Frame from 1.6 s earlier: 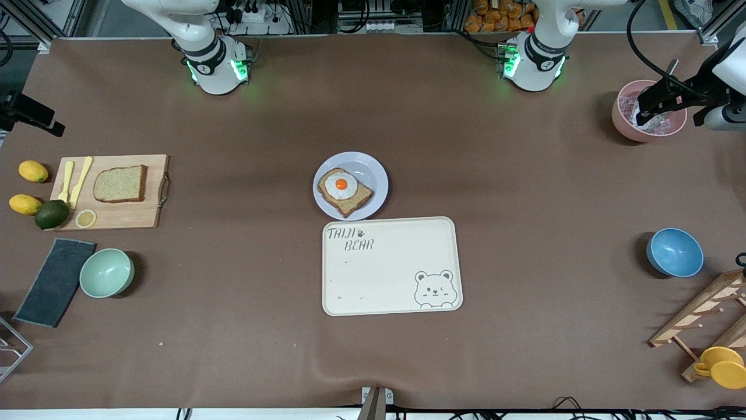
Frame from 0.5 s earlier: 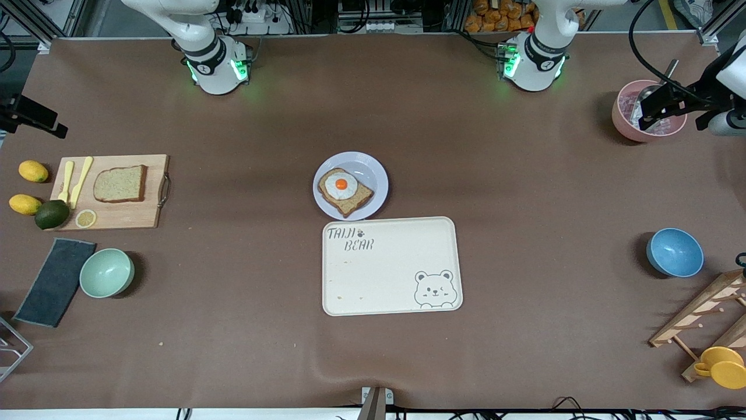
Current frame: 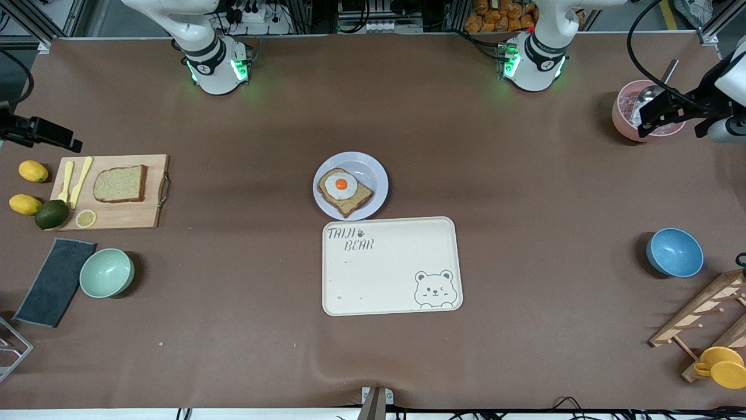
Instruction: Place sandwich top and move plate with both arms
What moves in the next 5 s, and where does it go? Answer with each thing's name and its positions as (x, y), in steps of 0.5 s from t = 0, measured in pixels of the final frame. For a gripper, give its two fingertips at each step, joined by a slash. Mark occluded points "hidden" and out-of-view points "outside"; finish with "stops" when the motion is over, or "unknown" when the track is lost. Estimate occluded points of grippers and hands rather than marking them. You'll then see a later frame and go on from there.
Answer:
plain bread slice: (120, 184) (120, 184) (120, 184) (120, 184) (120, 184) (120, 184) (119, 186) (118, 187) (117, 189) (116, 197) (138, 206)
robot's left gripper: (641, 133)/(694, 133) (641, 135)/(694, 135) (628, 138)/(678, 140) (594, 158)/(636, 161) (555, 178)/(589, 182) (514, 199)/(544, 203) (475, 214)/(504, 219) (460, 212)/(484, 212) (460, 207)/(480, 207) (457, 199)/(474, 201) (447, 195)/(463, 197)
robot's right gripper: (35, 142)/(79, 147) (28, 165)/(64, 174) (49, 187)/(79, 192) (77, 188)/(103, 189) (82, 189)/(107, 186) (89, 185)/(109, 182) (96, 183)/(102, 182) (96, 184)/(97, 184) (88, 185)/(89, 184) (82, 191)/(84, 190) (106, 203)/(107, 203)

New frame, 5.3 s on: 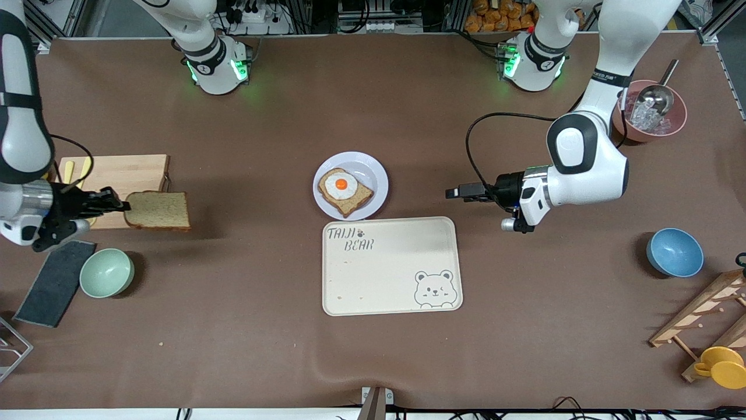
plain bread slice: (157, 210) (230, 202) (289, 192) (317, 186) (336, 180) stops
robot's left gripper: (446, 195)/(463, 198) (446, 196)/(463, 199) (444, 195)/(461, 198) (441, 194)/(456, 197) (440, 191)/(453, 193) (443, 181)/(456, 184) (459, 176)/(469, 180) (448, 172)/(459, 177) (411, 167)/(420, 172) (392, 173)/(400, 178) (383, 178)/(390, 182)
robot's right gripper: (128, 207)/(129, 207) (202, 205)/(203, 204) (265, 189)/(267, 188) (286, 192)/(287, 192) (312, 178)/(314, 177) (314, 179)/(315, 179) (301, 187)/(318, 179) (244, 203)/(272, 191) (141, 177)/(178, 166) (69, 158)/(111, 157) (30, 160)/(80, 156)

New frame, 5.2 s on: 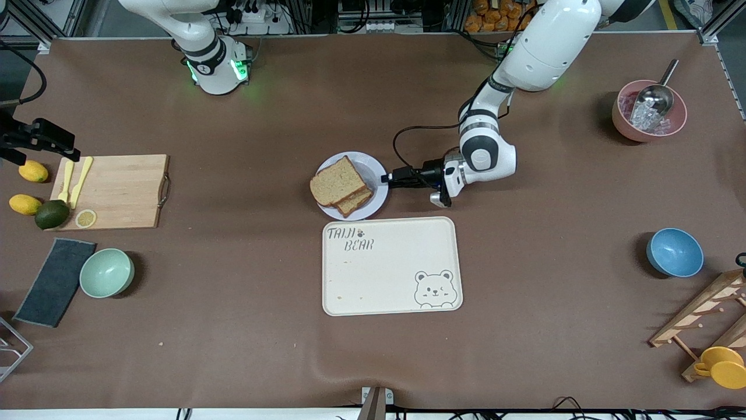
plain bread slice: (338, 182) (338, 182) (336, 184) (333, 186) (333, 194) (352, 218) (380, 249) (397, 265) (402, 265) stops
round white plate: (351, 186) (351, 186) (350, 187) (349, 188) (351, 197) (369, 219) (396, 247) (411, 262) stops
toast slice with egg topping: (345, 192) (345, 192) (344, 193) (343, 195) (344, 205) (363, 227) (390, 257) (405, 271) stops
robot's left gripper: (381, 180)/(388, 183) (377, 181)/(382, 184) (377, 183)/(377, 183) (376, 185)/(376, 185) (375, 189)/(376, 189) (400, 210)/(400, 211) (426, 237)/(427, 237) (442, 250)/(442, 250) (441, 248)/(443, 249) (444, 243)/(449, 247) (459, 241)/(466, 243)
robot's right gripper: (26, 161)/(77, 157) (28, 159)/(76, 157) (25, 156)/(74, 154) (21, 156)/(70, 154) (10, 156)/(59, 156) stops

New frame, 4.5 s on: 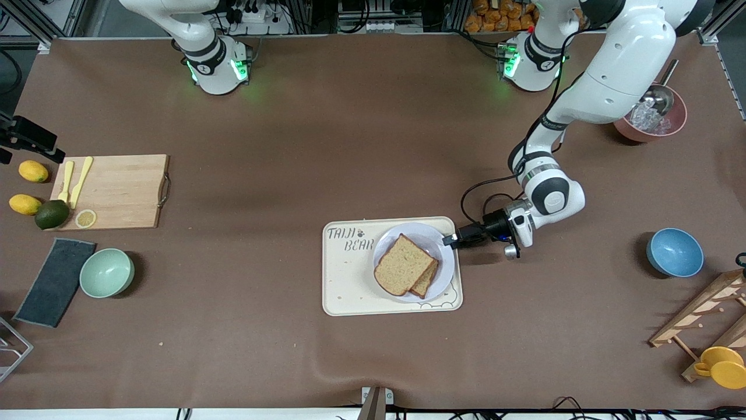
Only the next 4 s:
robot's left gripper: (444, 243)/(449, 247) (459, 242)/(466, 244) (469, 236)/(482, 237) (500, 212)/(525, 216) (564, 178)/(608, 187) (635, 154)/(686, 159) (628, 131)/(676, 132) (632, 131)/(681, 132) (636, 127)/(685, 128)

